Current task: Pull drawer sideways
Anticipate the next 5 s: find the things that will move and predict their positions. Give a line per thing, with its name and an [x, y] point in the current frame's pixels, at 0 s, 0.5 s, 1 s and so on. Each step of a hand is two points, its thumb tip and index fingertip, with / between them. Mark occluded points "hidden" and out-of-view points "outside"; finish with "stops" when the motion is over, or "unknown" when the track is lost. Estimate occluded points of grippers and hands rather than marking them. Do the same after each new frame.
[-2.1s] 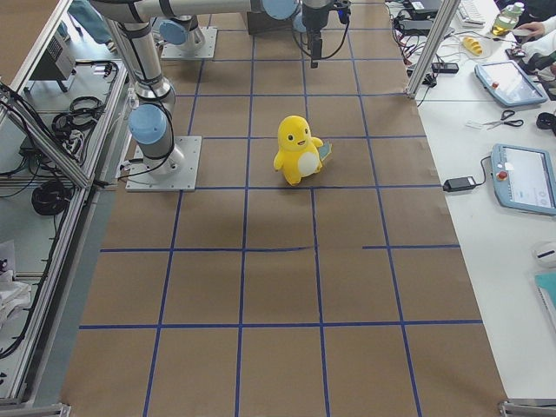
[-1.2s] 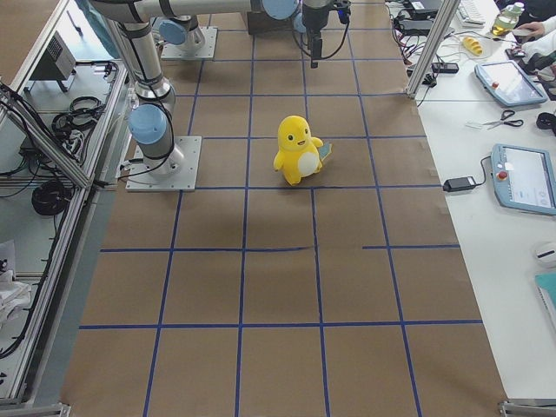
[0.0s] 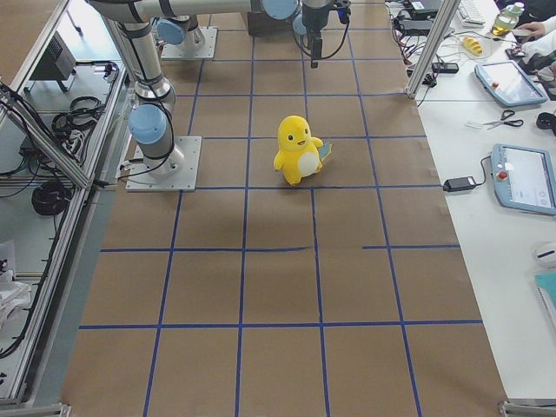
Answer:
human hand on the left: outside [83, 19]/[82, 26] [88, 40]/[86, 47] [93, 64]/[91, 70] [91, 103]/[89, 108] [80, 162]/[78, 168] [69, 222]/[67, 228] outside outside outside outside

